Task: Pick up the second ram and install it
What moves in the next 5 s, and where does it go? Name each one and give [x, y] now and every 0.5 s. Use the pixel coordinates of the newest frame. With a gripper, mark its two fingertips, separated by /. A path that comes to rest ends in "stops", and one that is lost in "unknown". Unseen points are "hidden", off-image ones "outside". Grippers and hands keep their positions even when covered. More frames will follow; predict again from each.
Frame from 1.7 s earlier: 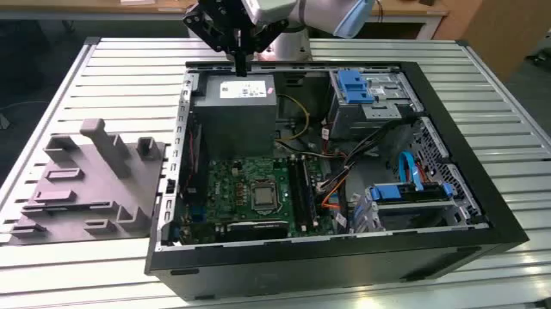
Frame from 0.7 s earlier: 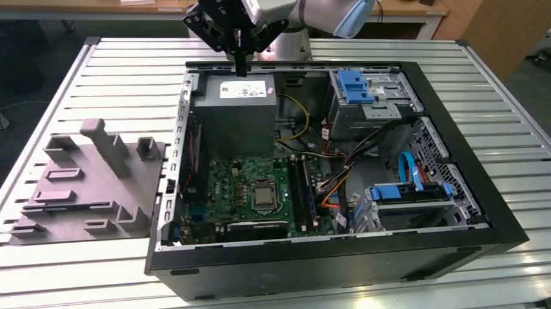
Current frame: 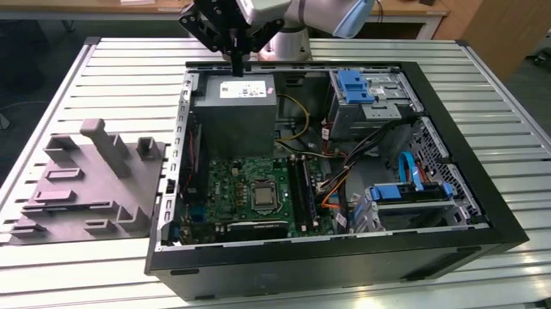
gripper: [240, 78]/[240, 78] [232, 78]/[232, 78] [223, 79]/[223, 79] [214, 79]/[214, 79] [205, 79]/[205, 79] [195, 79]/[195, 79] [185, 80]/[185, 80] [174, 80]/[174, 80] [161, 80]/[161, 80] [147, 81]/[147, 81] [134, 81]/[134, 81]

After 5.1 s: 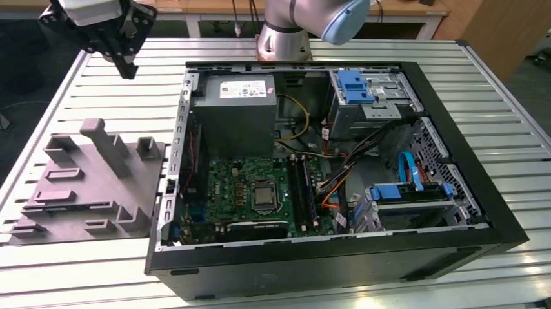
gripper: [132, 81]/[132, 81] [119, 82]/[119, 82] [106, 82]/[106, 82] [94, 83]/[94, 83] [83, 84]/[83, 84] [70, 89]/[70, 89] [66, 95]/[66, 95] [64, 98]/[64, 98] [64, 98]/[64, 98] [63, 101]/[63, 101] [61, 108]/[61, 108]

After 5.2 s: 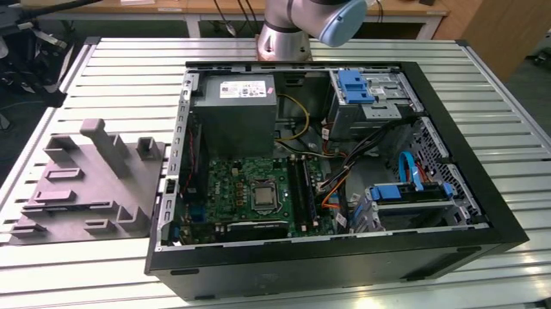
gripper: [61, 110]/[61, 110] [60, 117]/[60, 117] [60, 123]/[60, 123] [60, 130]/[60, 130] [59, 137]/[59, 137] [58, 143]/[57, 143] [56, 150]/[56, 150] [56, 158]/[56, 158] [57, 163]/[57, 163] [57, 167]/[56, 167] [57, 171]/[57, 171]

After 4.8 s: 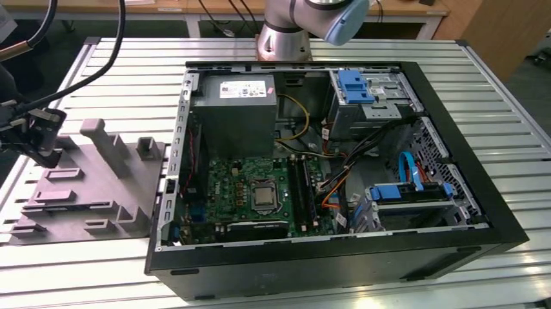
gripper: [57, 169]/[56, 169] [58, 174]/[58, 174] [58, 177]/[58, 177] [58, 180]/[58, 180] [58, 182]/[58, 182] [58, 185]/[58, 185] [58, 189]/[58, 189] [58, 193]/[58, 193] stops

